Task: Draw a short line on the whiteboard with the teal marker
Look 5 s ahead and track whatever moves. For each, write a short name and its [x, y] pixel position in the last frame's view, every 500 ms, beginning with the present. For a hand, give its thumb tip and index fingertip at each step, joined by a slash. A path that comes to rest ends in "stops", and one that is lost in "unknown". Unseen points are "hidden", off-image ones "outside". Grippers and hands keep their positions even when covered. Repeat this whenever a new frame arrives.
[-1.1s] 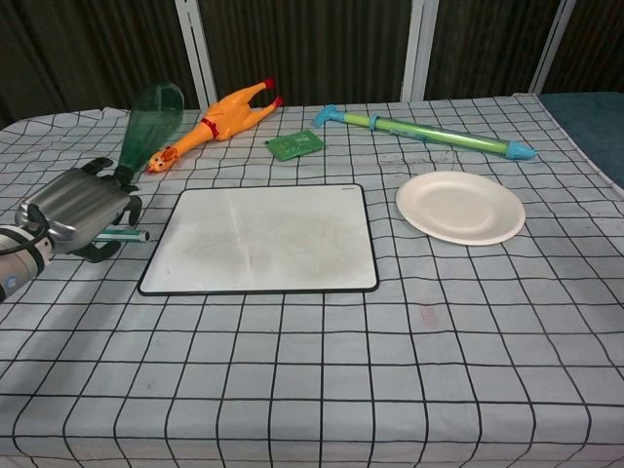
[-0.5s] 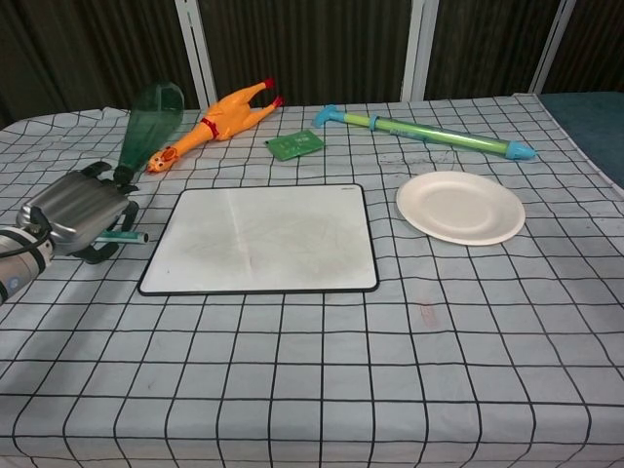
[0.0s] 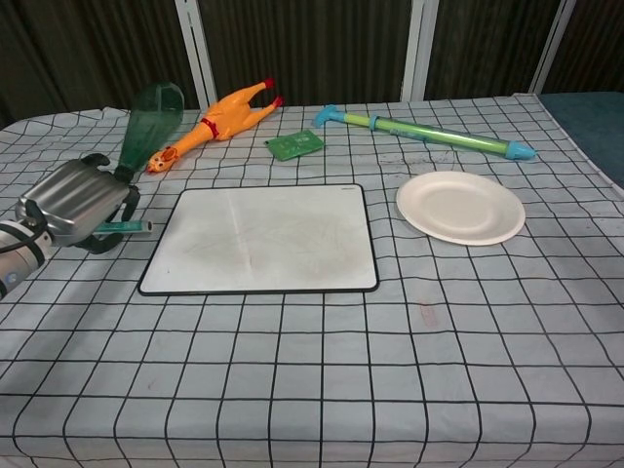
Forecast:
teal marker: [109, 228] [169, 220] [256, 225] [285, 230] [277, 232] [257, 233] [234, 228] [157, 215] [59, 212] [61, 235] [61, 235]
left robot hand: [121, 235]/[125, 220] [183, 226]/[185, 207] [267, 231]/[269, 212] [296, 236]/[297, 217] [289, 238]/[289, 219] [267, 239]/[268, 221] [246, 233]/[246, 214] [170, 221]/[170, 202] [73, 218]/[78, 199] [70, 243]/[89, 205] [49, 252]/[73, 168]

